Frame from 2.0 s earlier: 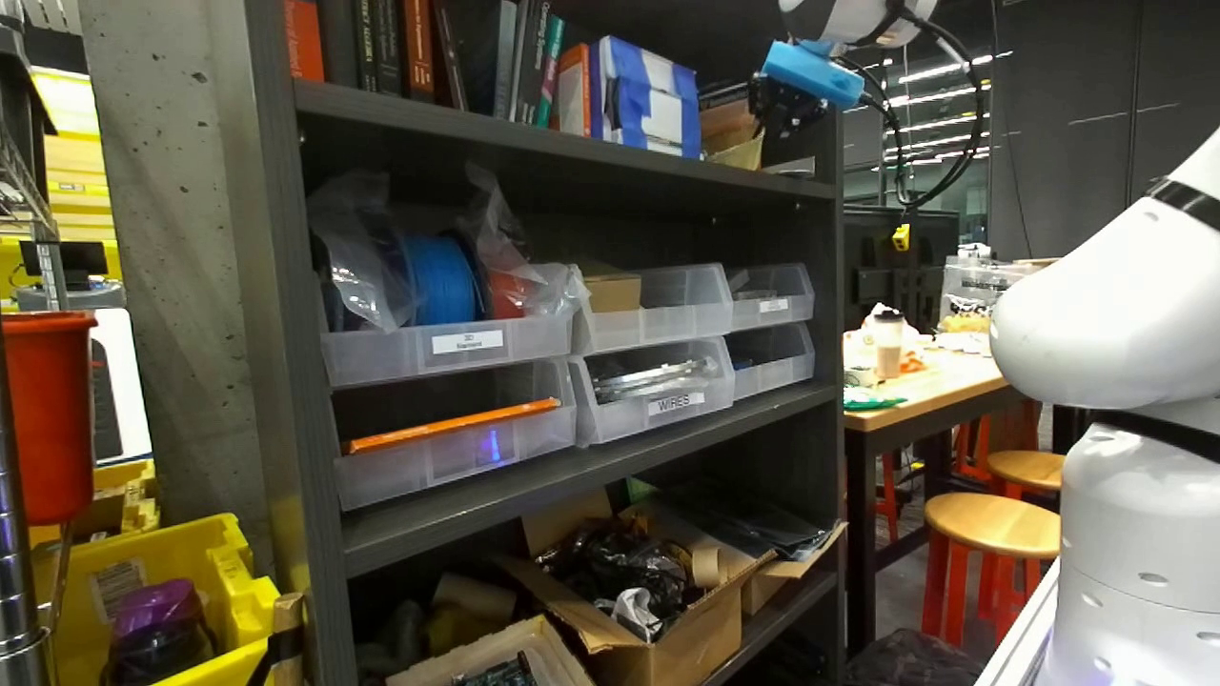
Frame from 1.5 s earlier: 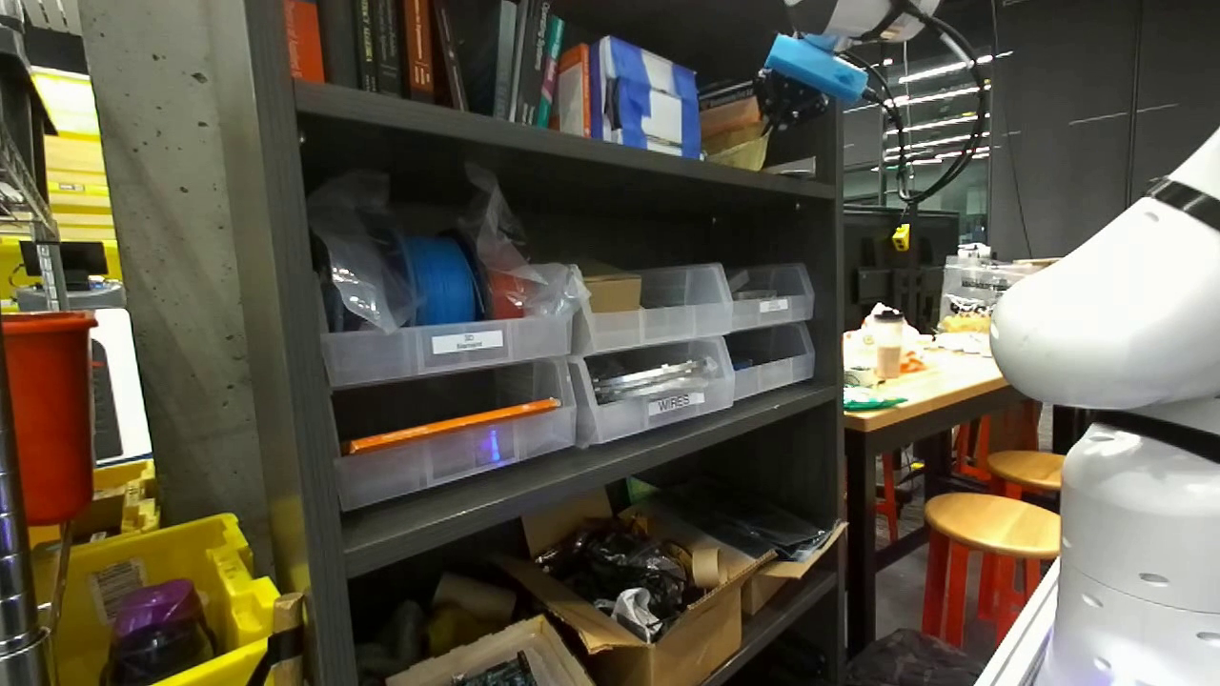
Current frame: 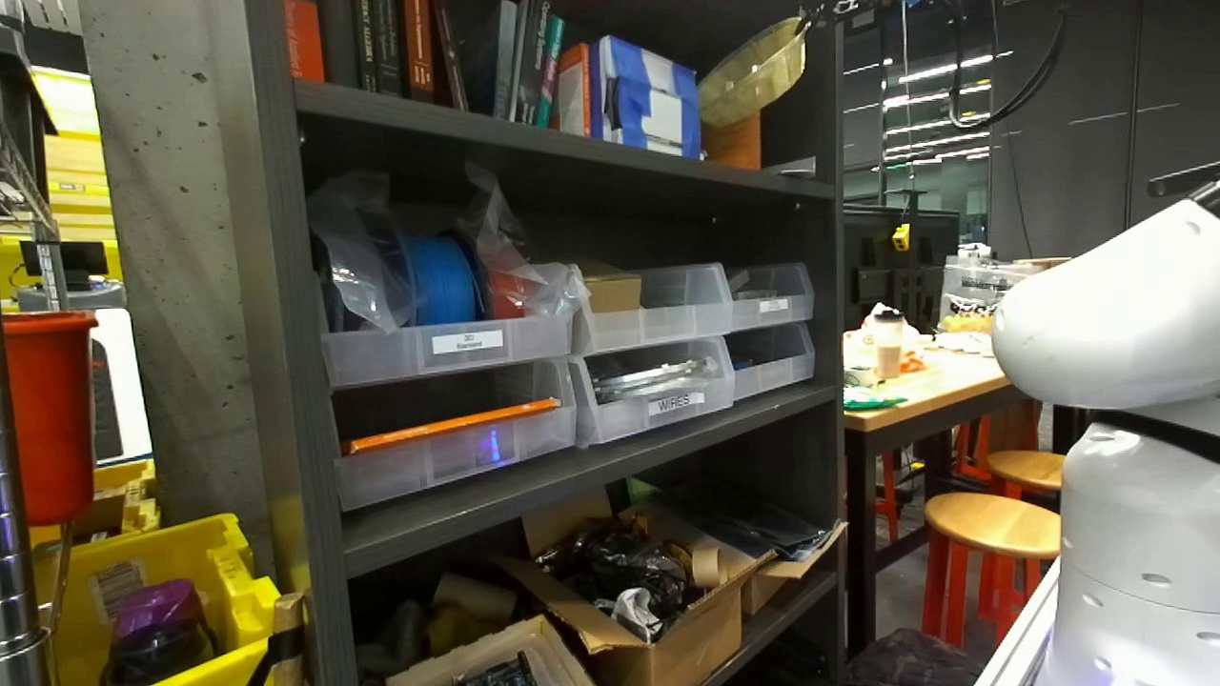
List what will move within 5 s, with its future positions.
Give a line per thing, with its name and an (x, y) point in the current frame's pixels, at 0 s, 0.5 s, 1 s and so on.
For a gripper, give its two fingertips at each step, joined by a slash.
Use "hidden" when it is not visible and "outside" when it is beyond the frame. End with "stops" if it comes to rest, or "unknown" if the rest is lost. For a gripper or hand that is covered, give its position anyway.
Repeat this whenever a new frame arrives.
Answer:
yellow woven basket: (751, 72) (762, 54) (769, 48) (769, 54) (759, 71) (754, 86) (759, 105) (780, 126) (793, 164) stops
gripper: (804, 35)/(801, 33) (828, 14)/(824, 13) (841, 7)/(836, 5) (845, 7)/(840, 6) (821, 49)/(816, 47) (817, 65)/(813, 64) (839, 72)/(835, 70) (865, 114)/(860, 112) (878, 157)/(874, 155) stops

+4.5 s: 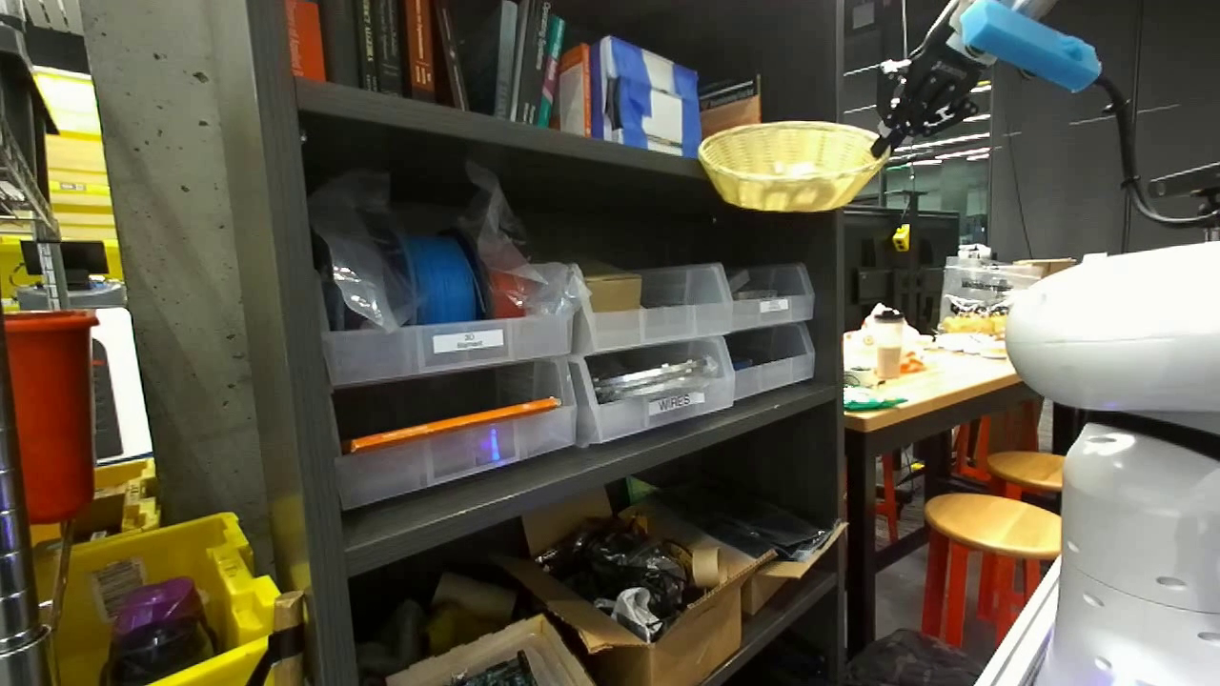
yellow woven basket: (795, 166) (790, 169) (801, 231) (788, 236) (771, 230) (754, 225) (734, 217) (710, 213) (679, 217) (659, 225) (656, 231)
gripper: (879, 158)/(875, 156) (875, 163)/(870, 162) (877, 195)/(872, 194) (878, 224)/(873, 223) (849, 225)/(844, 223) (833, 207)/(829, 204) (810, 201)/(807, 198) (782, 201)/(779, 198) (752, 198)/(749, 195) (725, 202)/(722, 199) (723, 213)/(712, 203)

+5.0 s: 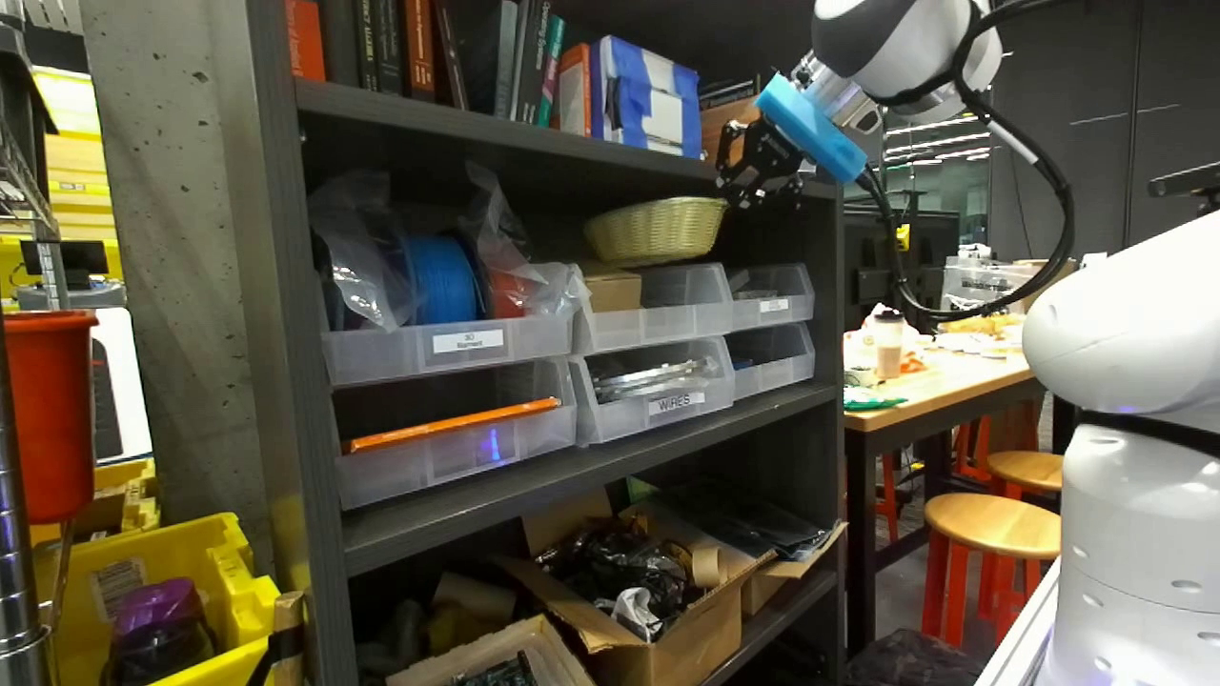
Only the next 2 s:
yellow woven basket: (656, 231) (662, 250) (668, 270) stops
gripper: (723, 213)/(712, 203) (739, 223)/(704, 193) (757, 226)/(709, 190) (826, 230)/(764, 205) (889, 213)/(824, 195)

